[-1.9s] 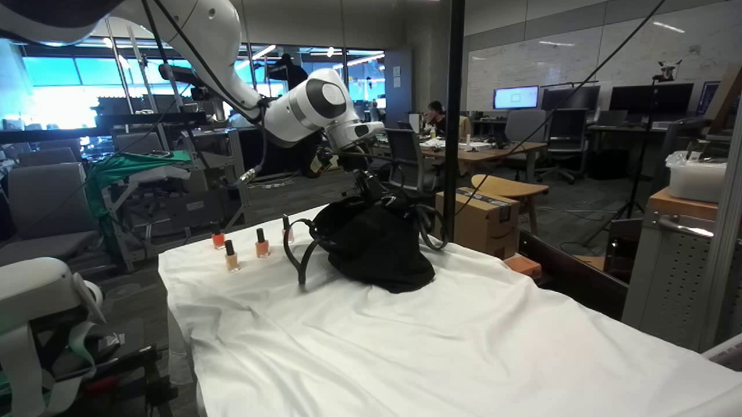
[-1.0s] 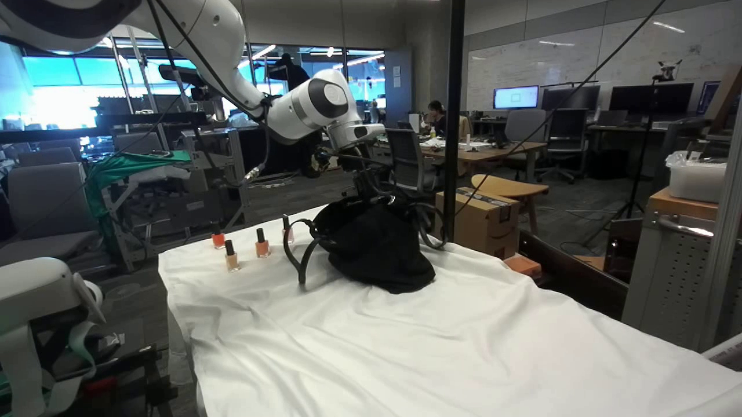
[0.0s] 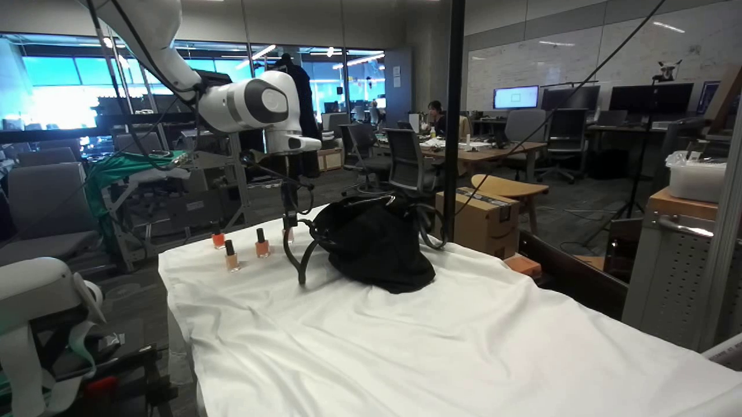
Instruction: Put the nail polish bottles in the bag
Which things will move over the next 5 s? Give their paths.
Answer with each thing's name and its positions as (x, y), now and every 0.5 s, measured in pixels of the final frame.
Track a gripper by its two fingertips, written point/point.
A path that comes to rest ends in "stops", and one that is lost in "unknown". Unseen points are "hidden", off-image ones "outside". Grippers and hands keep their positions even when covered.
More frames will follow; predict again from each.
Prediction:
beige nail polish bottle: (231, 257) (231, 257) (231, 257) (231, 257) (231, 257) (231, 257) (231, 257) (231, 257) (232, 257) (232, 256) (251, 238)
gripper: (295, 226)/(292, 221) (255, 243)/(253, 234) (239, 255)/(236, 245) (238, 261)/(231, 251) (240, 267)/(229, 257) (241, 267)/(229, 256) (240, 268)/(227, 256) (238, 268)/(225, 257) (236, 266)/(226, 258) (234, 266)/(228, 261) (247, 250)/(242, 246)

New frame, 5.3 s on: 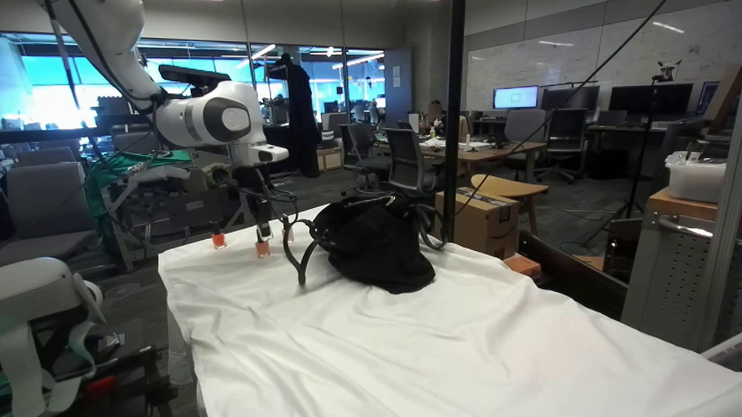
beige nail polish bottle: (264, 226) (308, 211) (345, 205) hidden hidden hidden hidden hidden hidden hidden hidden
gripper: (267, 235)/(263, 231) (309, 211)/(306, 209) (353, 210)/(349, 208) (383, 217)/(379, 216) (396, 215)/(388, 213) (392, 212)/(381, 210) (369, 213)/(360, 212) (321, 222)/(320, 220) (283, 228)/(290, 224) (258, 228)/(269, 221) (245, 235)/(258, 227)

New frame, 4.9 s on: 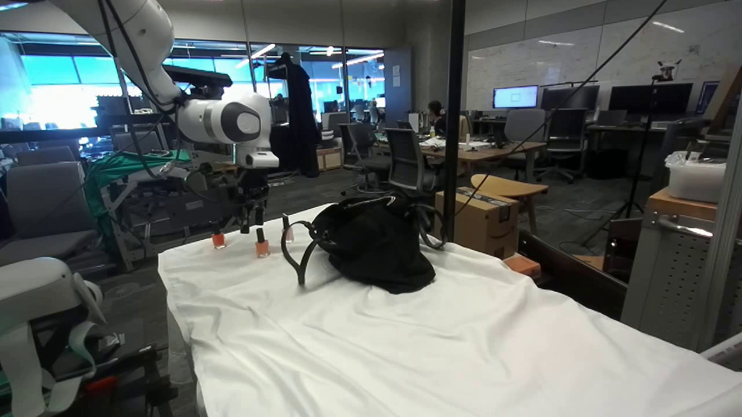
gripper: (247, 232)/(260, 225) (239, 243)/(254, 233) (238, 252)/(254, 241) (238, 257)/(253, 245) (241, 253)/(257, 241) (246, 250)/(261, 237) stops

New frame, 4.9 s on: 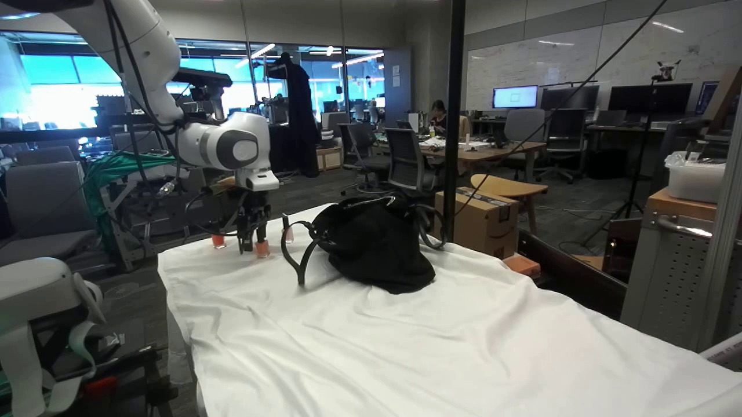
coral nail polish bottle: (262, 243) (262, 243) (262, 243) (262, 243) (262, 243) (262, 243) (262, 243) (266, 238) (280, 223) (312, 212) (337, 208)
gripper: (250, 249)/(262, 237) (250, 251)/(262, 238) (252, 253)/(263, 239) (254, 255)/(265, 241) (255, 256)/(265, 242) (258, 256)/(265, 245) (261, 256)/(265, 249) (266, 251)/(269, 245) (281, 237)/(284, 231) (315, 225)/(318, 220) (346, 210)/(348, 206)

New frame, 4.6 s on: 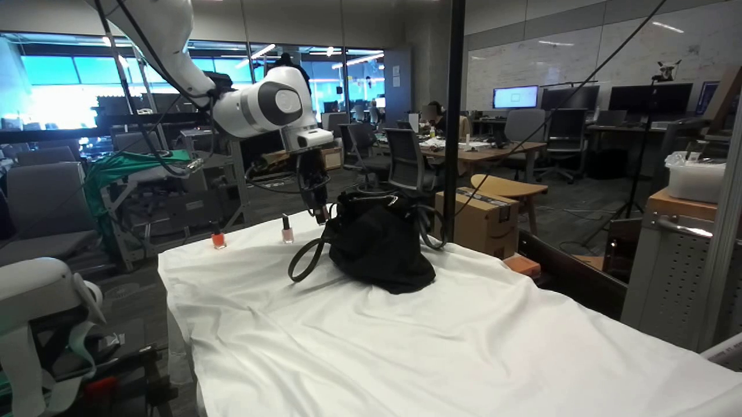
coral nail polish bottle: (319, 210) (341, 207) (363, 205) hidden hidden hidden hidden hidden hidden hidden hidden
gripper: (322, 222)/(325, 217) (351, 208)/(353, 205) (368, 214)/(368, 211) (382, 224)/(381, 219) (383, 218)/(380, 211) (359, 215)/(360, 208) (311, 221)/(317, 216) (284, 221)/(292, 216) (277, 218)/(283, 212) (279, 217)/(285, 210) (281, 223)/(285, 216)

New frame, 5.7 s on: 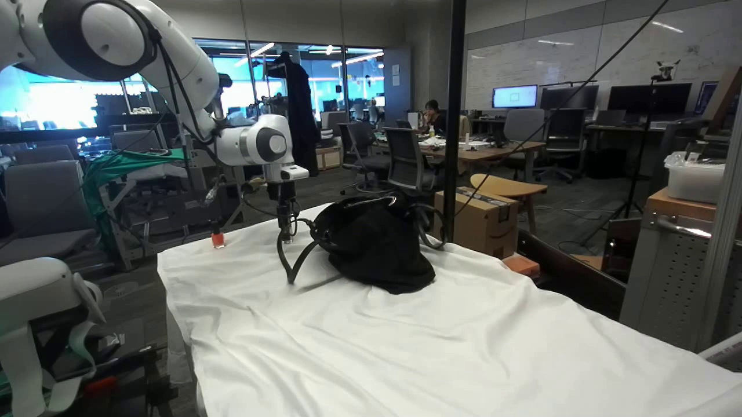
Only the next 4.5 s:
pale pink nail polish bottle: (288, 231) (288, 231) (288, 231) (287, 230) (287, 230) (286, 228) (294, 217) (313, 203) (335, 192) (350, 184)
gripper: (288, 239)/(289, 231) (288, 239)/(289, 230) (288, 239)/(288, 230) (287, 239)/(287, 232) (286, 238)/(286, 234) (286, 237)/(286, 233) (294, 226)/(294, 223) (316, 209)/(316, 205) (339, 201)/(339, 197) (353, 192)/(353, 188)

